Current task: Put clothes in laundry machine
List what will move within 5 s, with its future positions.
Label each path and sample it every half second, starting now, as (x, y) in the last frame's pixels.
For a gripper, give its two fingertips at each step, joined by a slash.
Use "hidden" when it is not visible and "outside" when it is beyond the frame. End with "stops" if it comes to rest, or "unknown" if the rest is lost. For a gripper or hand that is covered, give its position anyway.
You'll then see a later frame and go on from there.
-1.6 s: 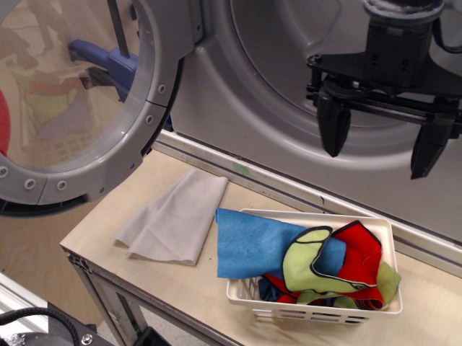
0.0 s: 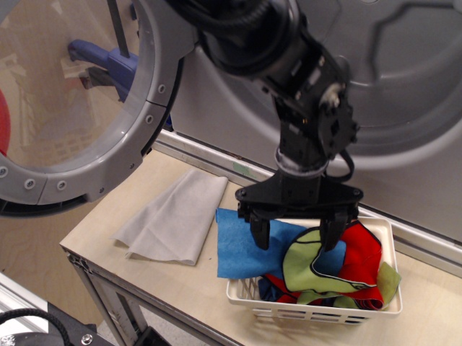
blue felt cloth: (269, 247) (270, 255) (273, 259) (267, 260) (249, 243) (243, 194) (274, 124) (303, 59) (295, 38) (280, 54) (287, 102)
green cloth with black trim: (312, 267) (317, 276) (320, 282) (325, 277) (311, 274) (316, 247) (345, 176) (370, 104) (360, 75) (344, 78) (333, 101)
small red cloth: (292, 288) (292, 292) (292, 293) (295, 293) (289, 269) (296, 220) (328, 145) (357, 74) (349, 50) (332, 55) (326, 68)
large red cloth with black trim: (355, 264) (355, 269) (355, 273) (353, 279) (346, 269) (342, 262) (336, 263) (331, 264) stops
black robot gripper: (263, 249)/(327, 250) (277, 270)/(340, 268) (286, 283)/(346, 280) (300, 287)/(327, 285) (300, 253)/(313, 253) (307, 209)/(320, 209) (339, 138)/(352, 139) (366, 66)/(379, 68) (354, 36)/(367, 37) (328, 42)/(351, 41) (297, 74)/(367, 70)

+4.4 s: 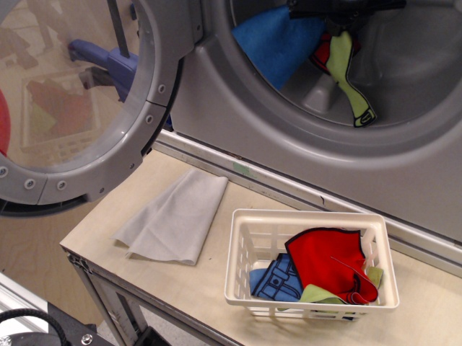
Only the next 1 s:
blue felt cloth: (279, 45) (286, 93) (287, 102)
green cloth with black trim: (346, 74) (335, 96) (333, 101)
small red cloth: (333, 53) (327, 65) hidden
black robot gripper: (334, 35)/(347, 35) (303, 67)/(364, 64) (297, 122)/(367, 120)

